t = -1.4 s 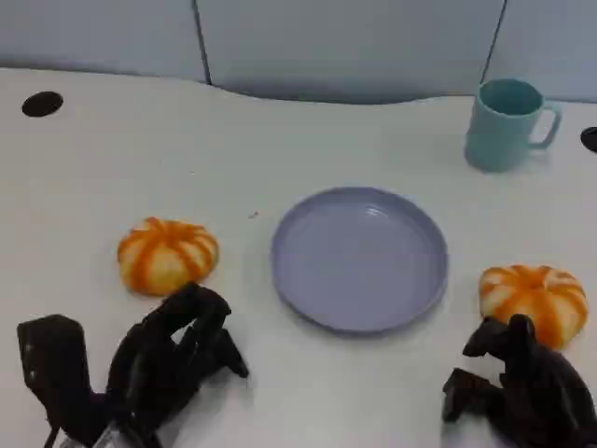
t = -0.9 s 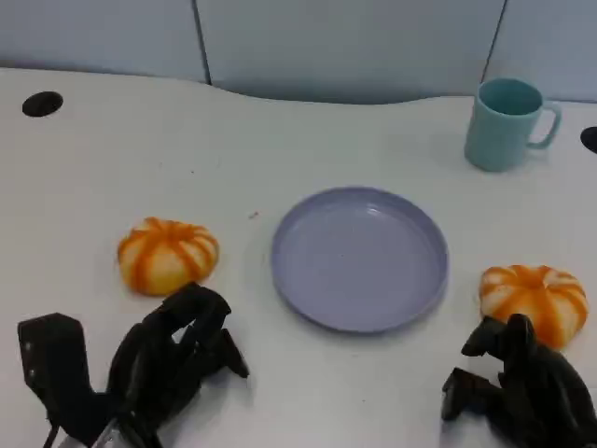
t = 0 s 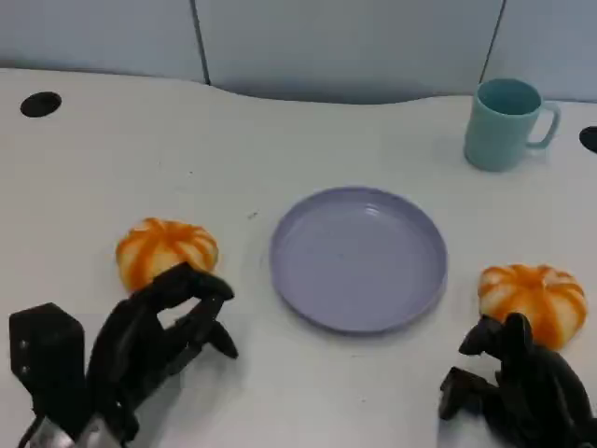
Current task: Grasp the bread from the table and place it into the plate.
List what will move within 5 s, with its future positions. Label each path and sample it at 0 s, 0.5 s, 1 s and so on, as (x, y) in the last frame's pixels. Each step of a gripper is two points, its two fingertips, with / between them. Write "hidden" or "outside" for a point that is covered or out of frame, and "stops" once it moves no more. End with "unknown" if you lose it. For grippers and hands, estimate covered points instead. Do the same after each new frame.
orange-striped round bread: (168, 256) (168, 256) (168, 256) (168, 256) (168, 256) (168, 256) (166, 258) (167, 261) (179, 236) (221, 178) (303, 183)
left gripper: (201, 317)/(229, 294) (172, 301)/(210, 258) (143, 285)/(191, 221) (121, 275)/(167, 201) (138, 280)/(182, 213) (152, 284)/(186, 229) (154, 285)/(182, 237) (154, 288)/(180, 242) (168, 270)/(188, 218) (198, 220)/(225, 161) (273, 219)/(309, 164)
right gripper: (516, 317)/(463, 350) (514, 317)/(461, 350) (512, 317)/(460, 350) (512, 317)/(460, 350) (514, 319)/(461, 352) (517, 323)/(463, 357) (522, 330)/(468, 365) (526, 333)/(471, 367) (525, 331)/(472, 365) (522, 327)/(469, 362) (517, 326)/(464, 361)

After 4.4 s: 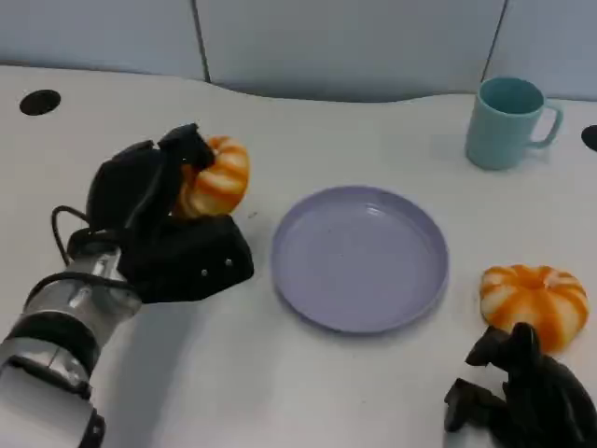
orange-striped round bread: (203, 179) (292, 175) (347, 215) (349, 245) (355, 273) stops
left gripper: (182, 221)/(207, 162) (263, 213)/(298, 156) (314, 243)/(354, 194) (315, 261)/(357, 228) (310, 279)/(374, 216) (308, 277)/(373, 212) (313, 251)/(345, 183) (263, 234)/(281, 175) (212, 276)/(242, 246) (192, 334)/(220, 304) (190, 339)/(217, 305)
right gripper: (523, 328)/(470, 362) (519, 326)/(465, 360) (508, 327)/(456, 362) (506, 327)/(453, 362) (505, 328)/(452, 362) (505, 328)/(452, 362) (504, 327)/(452, 362) (506, 326)/(454, 361) (507, 326)/(455, 361) (510, 327)/(458, 361) (517, 322)/(464, 357)

